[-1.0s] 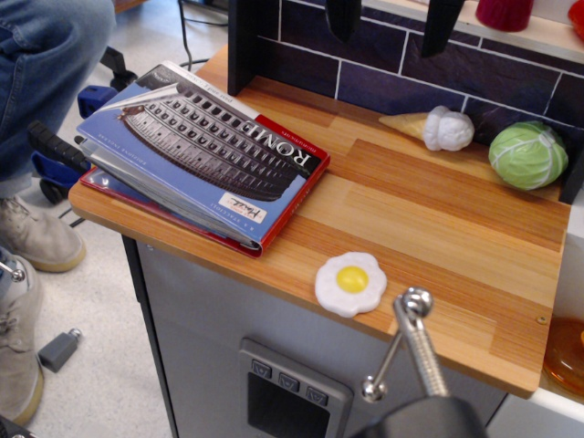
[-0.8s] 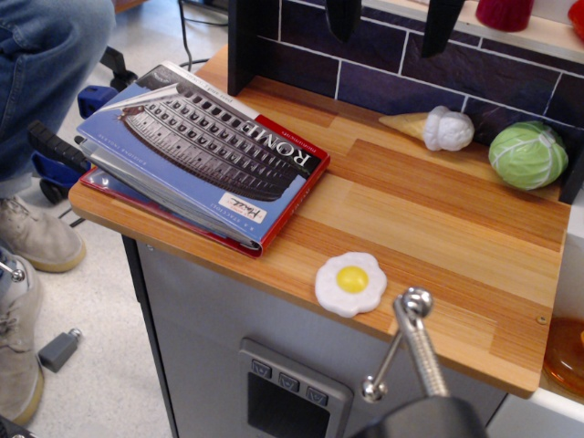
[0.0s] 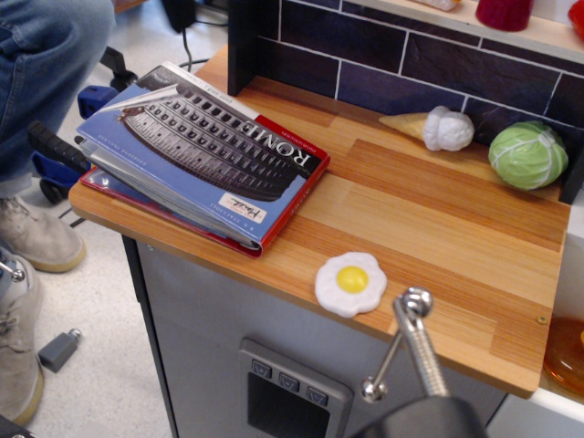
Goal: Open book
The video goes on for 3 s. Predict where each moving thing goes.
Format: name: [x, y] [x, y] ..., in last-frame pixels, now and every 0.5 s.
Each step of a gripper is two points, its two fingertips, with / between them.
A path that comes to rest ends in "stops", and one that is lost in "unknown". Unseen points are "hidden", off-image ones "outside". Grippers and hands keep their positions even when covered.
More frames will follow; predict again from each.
blue and red Rome book: [203, 157] [203, 157] [203, 157] [203, 159] [207, 151] [234, 156] [308, 210]
black robot gripper: [181, 31]/[244, 44] [124, 37]/[175, 48] [110, 64]/[158, 74] [129, 93]/[178, 107] [141, 64]/[199, 78] [270, 49]/[335, 59] [408, 70]/[500, 37]

